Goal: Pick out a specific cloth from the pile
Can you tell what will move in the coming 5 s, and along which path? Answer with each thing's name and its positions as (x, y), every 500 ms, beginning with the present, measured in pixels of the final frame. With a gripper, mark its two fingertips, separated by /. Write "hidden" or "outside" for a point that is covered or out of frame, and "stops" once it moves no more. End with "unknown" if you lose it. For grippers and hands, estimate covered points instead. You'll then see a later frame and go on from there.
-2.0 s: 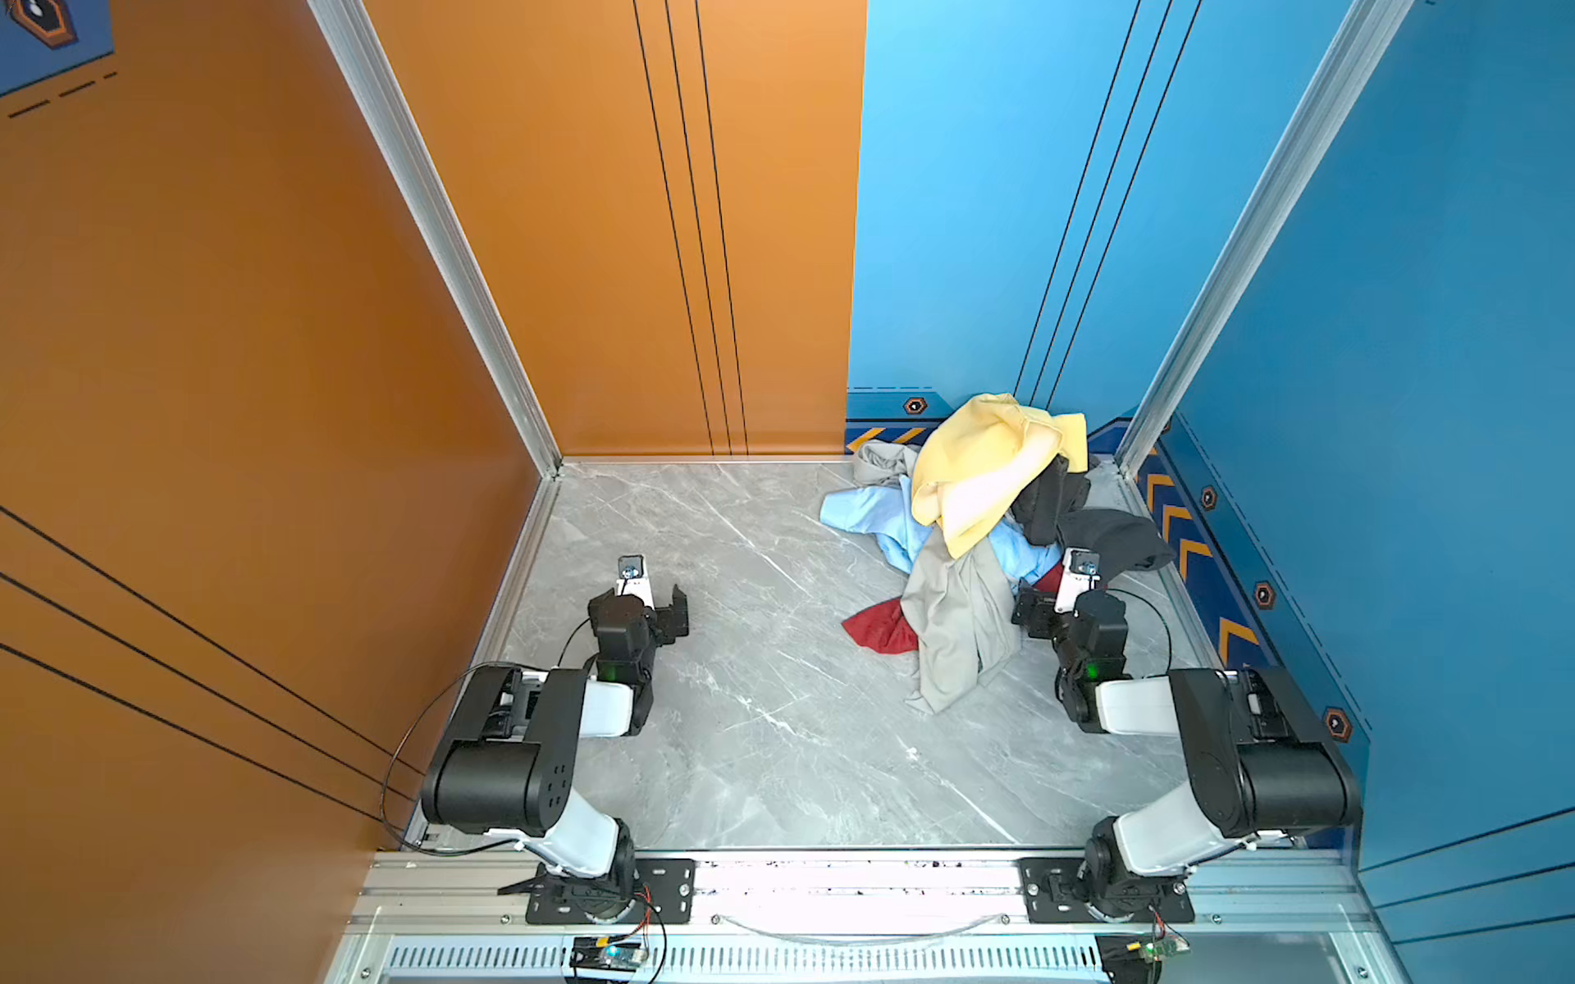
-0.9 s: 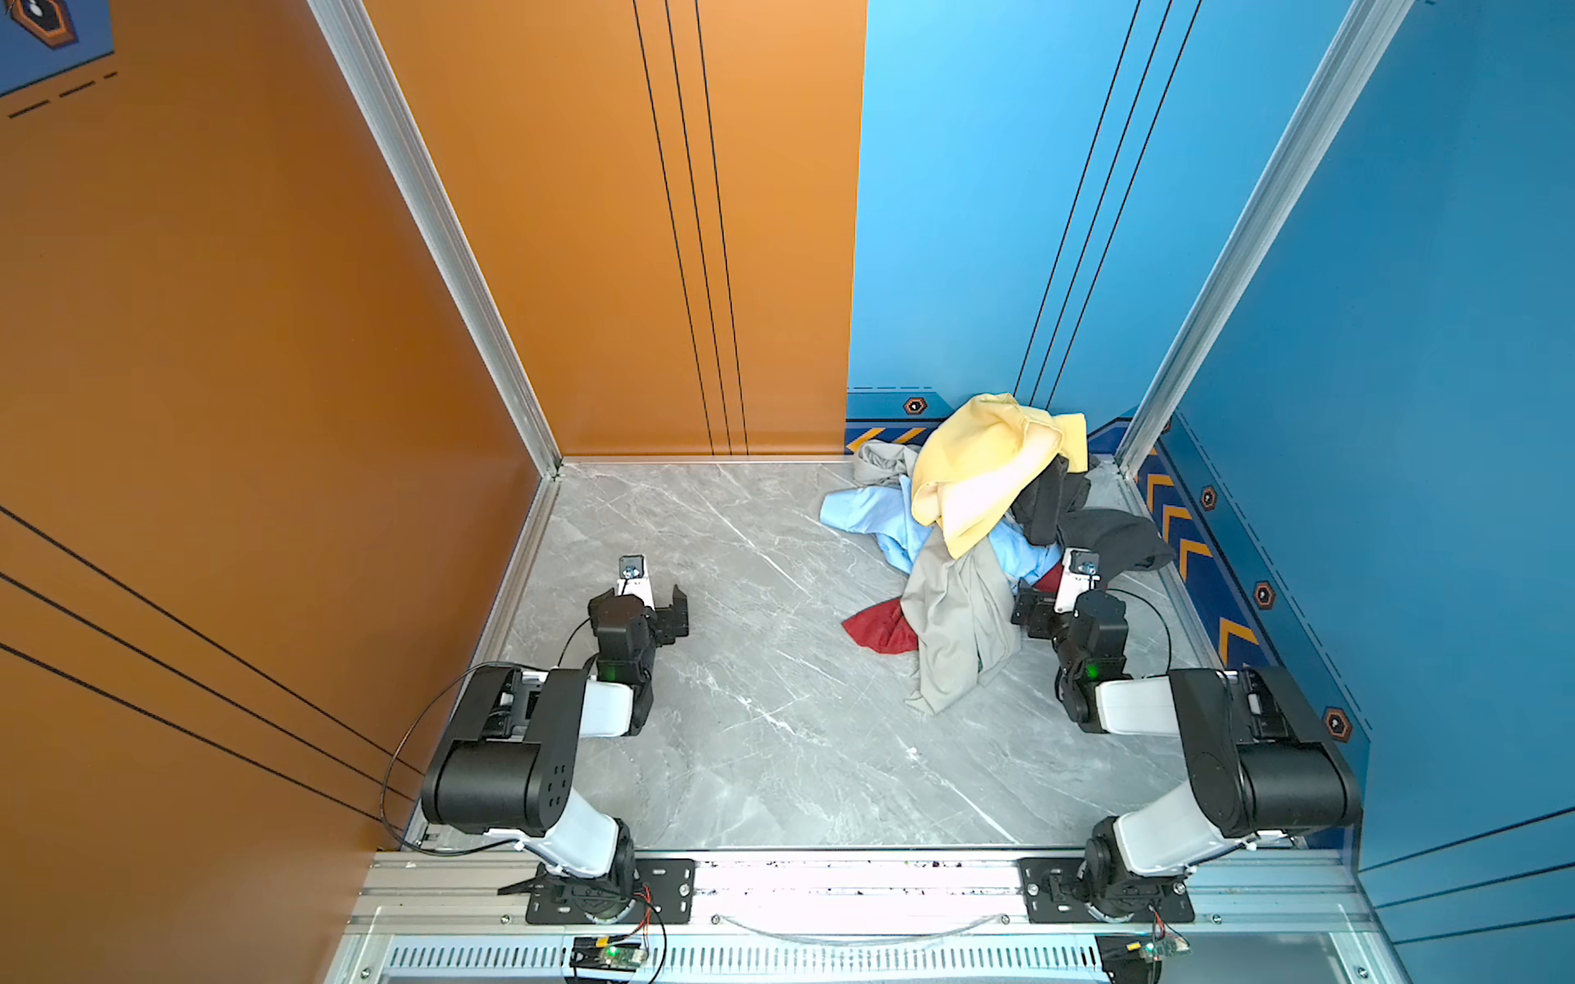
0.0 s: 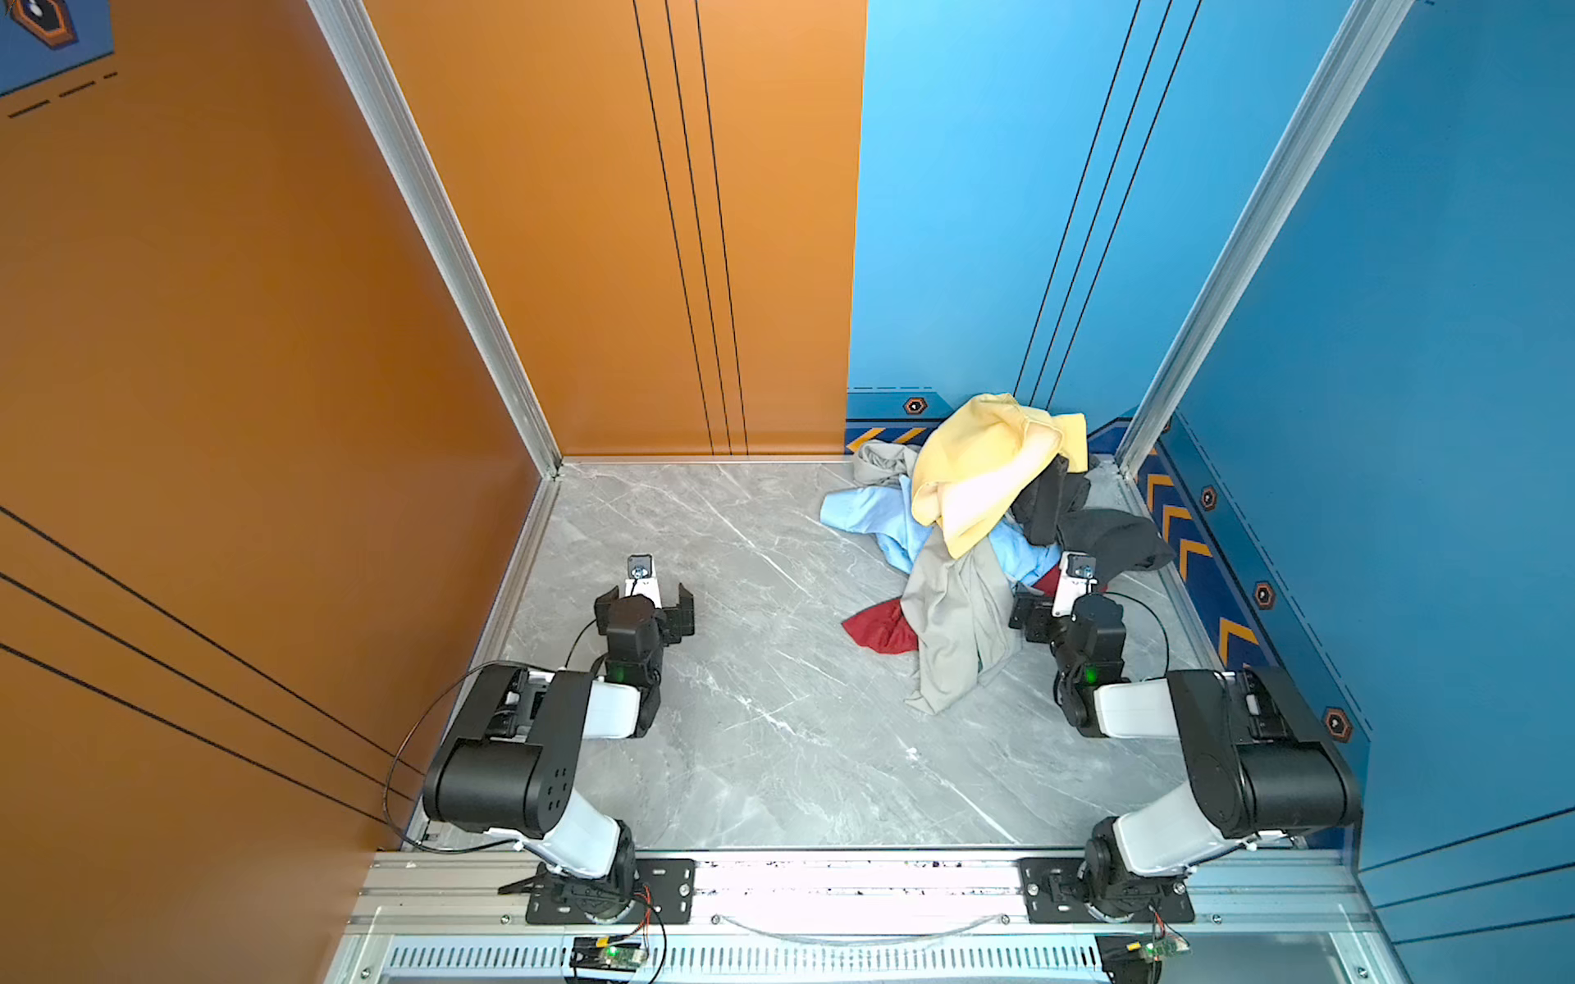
red cloth: (935, 615) (935, 615) (935, 615) (935, 615) (935, 615) (935, 615) (935, 615) (935, 615) (935, 615) (955, 606) (985, 592)
left gripper: (613, 585)/(682, 583) (613, 585)/(682, 583) (612, 564)/(682, 562) (628, 531)/(703, 528) (697, 532)/(763, 537) (806, 570)/(833, 588) (818, 596)/(840, 613) (771, 539)/(788, 554) stops
right gripper: (1016, 585)/(1083, 585) (1019, 583)/(1085, 585) (1025, 579)/(1091, 585) (1050, 580)/(1114, 592) (1036, 577)/(1103, 582) (984, 575)/(1040, 565) (906, 602)/(948, 590) (847, 656)/(859, 620) (853, 651)/(861, 626) (861, 615)/(866, 607) (872, 572)/(877, 566)

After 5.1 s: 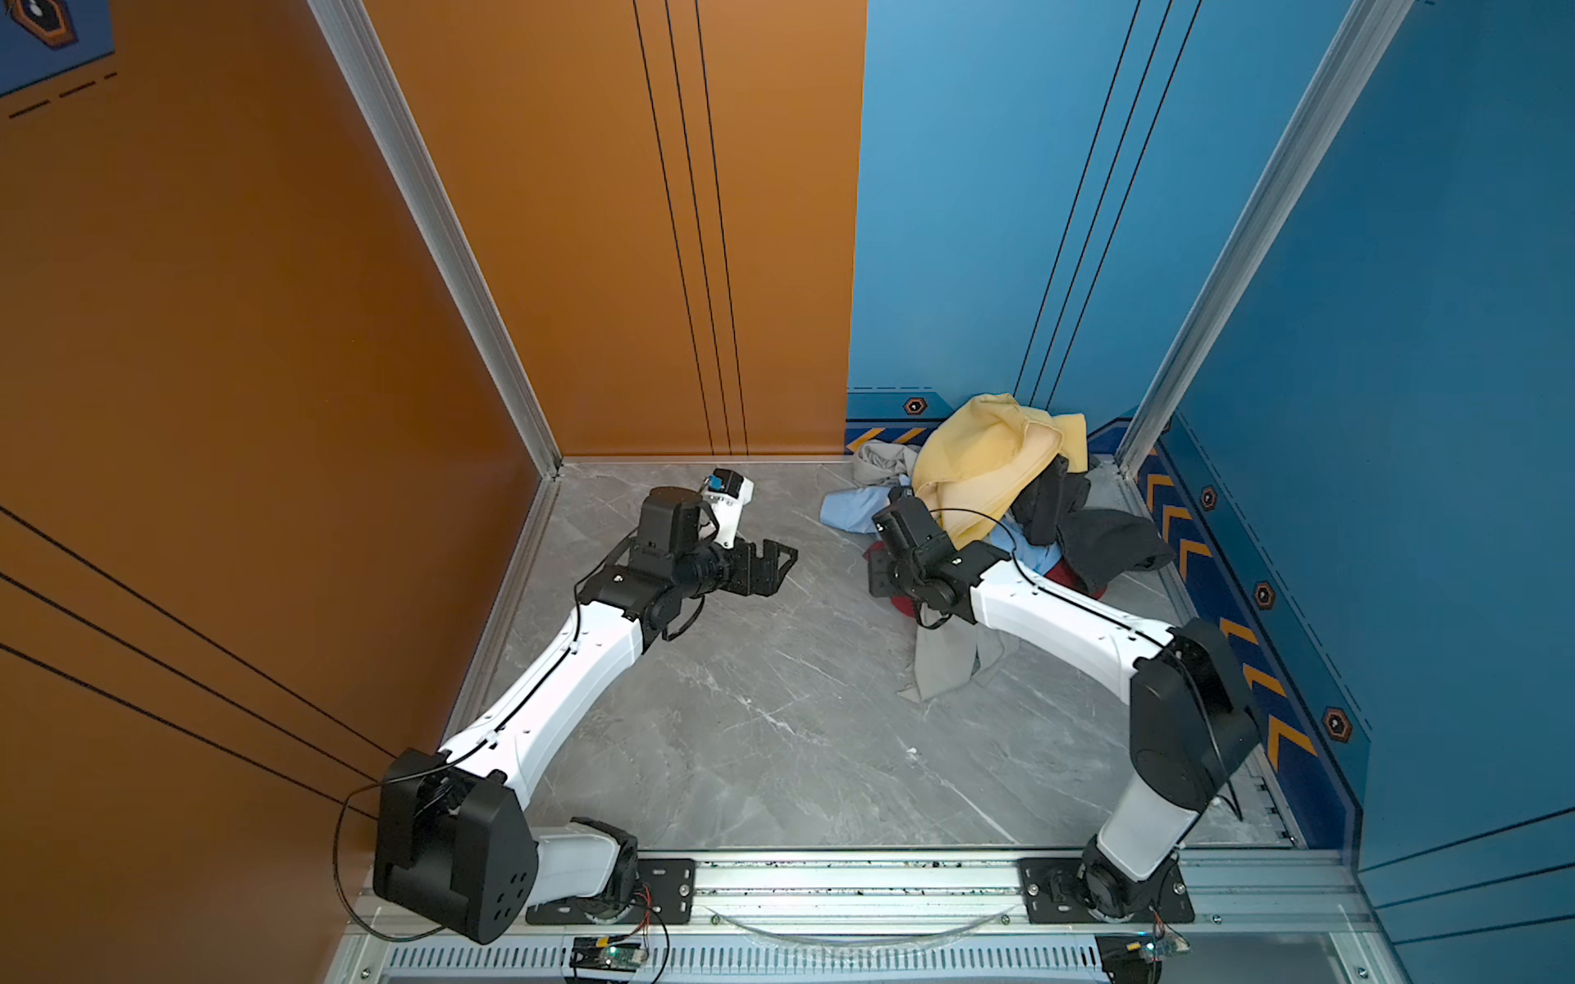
red cloth: (989, 590) (985, 578) (954, 538) (920, 499) (921, 493) (925, 490) (904, 512) (872, 493) (822, 487) (709, 494) (613, 497)
light grey cloth: (955, 615) (939, 577) (933, 567) (935, 614) (932, 619) stops
left gripper: (778, 541)/(800, 556) (778, 541)/(800, 556) (785, 545)/(807, 559) (803, 555)/(826, 568) (842, 529)/(859, 540) (881, 499)/(893, 509) (883, 468)/(888, 473) (854, 423)/(859, 428) (797, 401)/(802, 406) (684, 396)/(689, 401) (593, 381)/(598, 386)
right gripper: (874, 566)/(879, 561) (896, 447)/(901, 445) (923, 348)/(928, 345) (907, 301)/(912, 298) (935, 321)/(940, 319) (967, 347)/(972, 344) (967, 437)/(972, 434) (938, 489)/(944, 485) (898, 519)/(925, 507) (864, 531)/(901, 519) (861, 531)/(898, 519)

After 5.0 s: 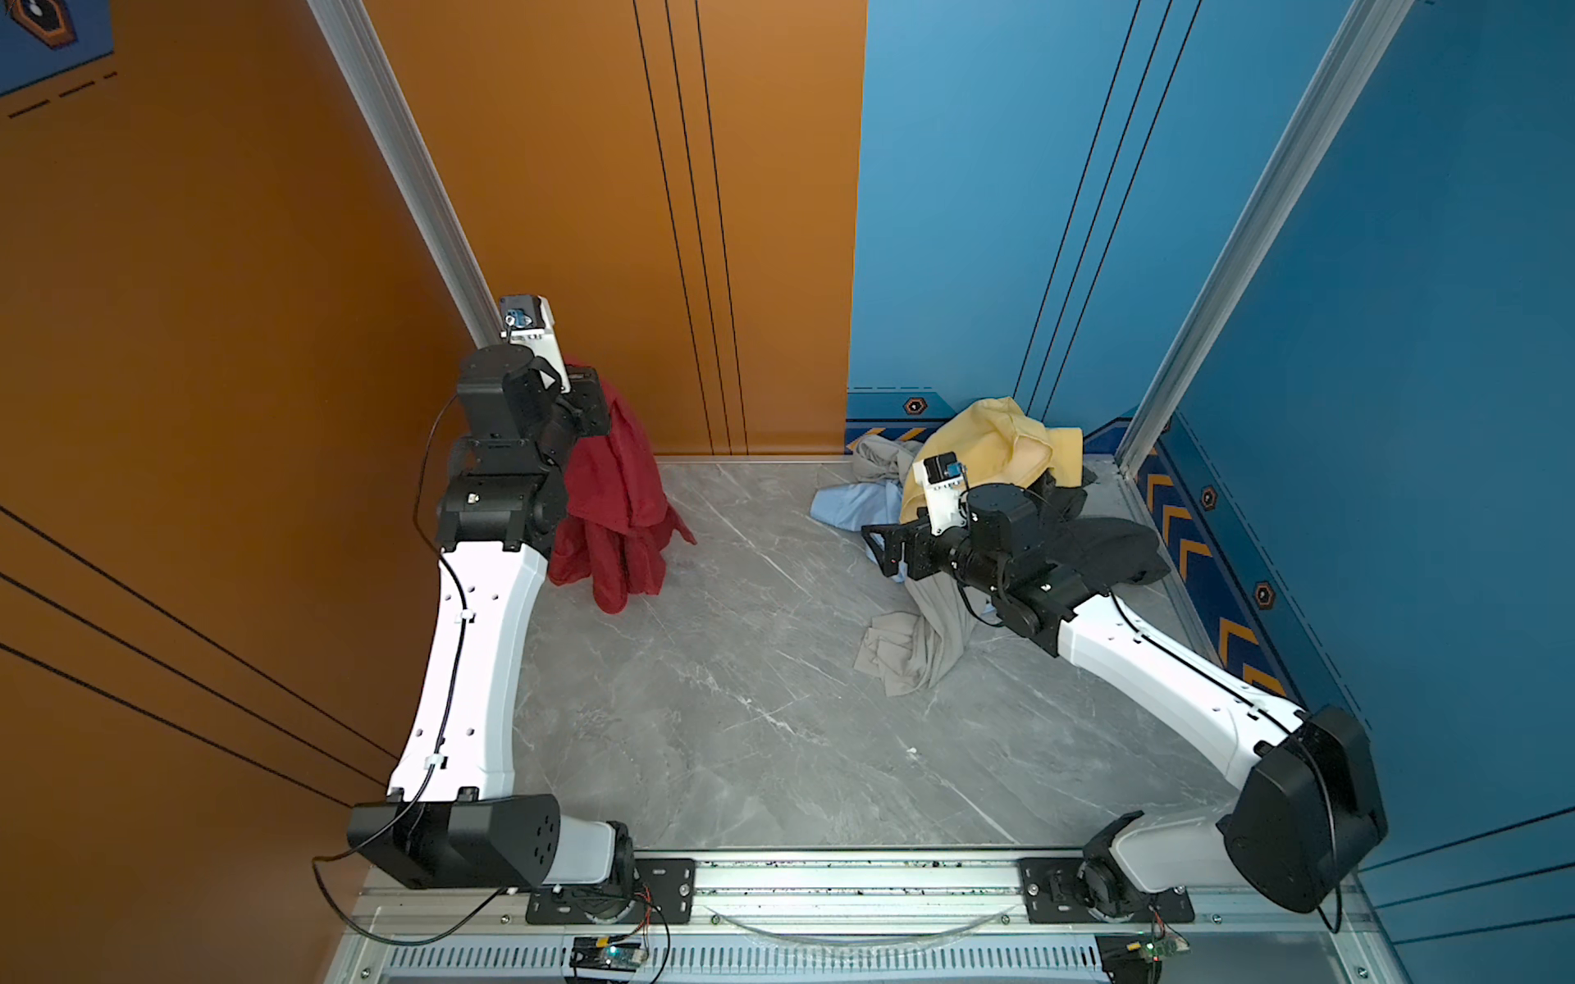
red cloth: (613, 497) (621, 519) (652, 565) (658, 581) (658, 590) (653, 582) (650, 561) (650, 558) stops
left gripper: (593, 381)/(598, 386) (601, 422)/(605, 426) (634, 517)/(639, 519) (641, 556)/(646, 558) (652, 572)/(659, 574) (652, 571)/(660, 571) (640, 546)/(650, 546) (647, 522)/(669, 541) (640, 512)/(674, 517) (621, 562)/(678, 562) (614, 591)/(680, 591)
right gripper: (861, 531)/(898, 519) (854, 530)/(891, 520) (845, 542)/(882, 532) (841, 552)/(879, 542) (827, 575)/(866, 567) (837, 580)/(878, 570) (864, 583)/(908, 576) (911, 563)/(962, 558) (957, 553)/(1021, 551) (1001, 560)/(1070, 564) (1028, 577)/(1096, 583)

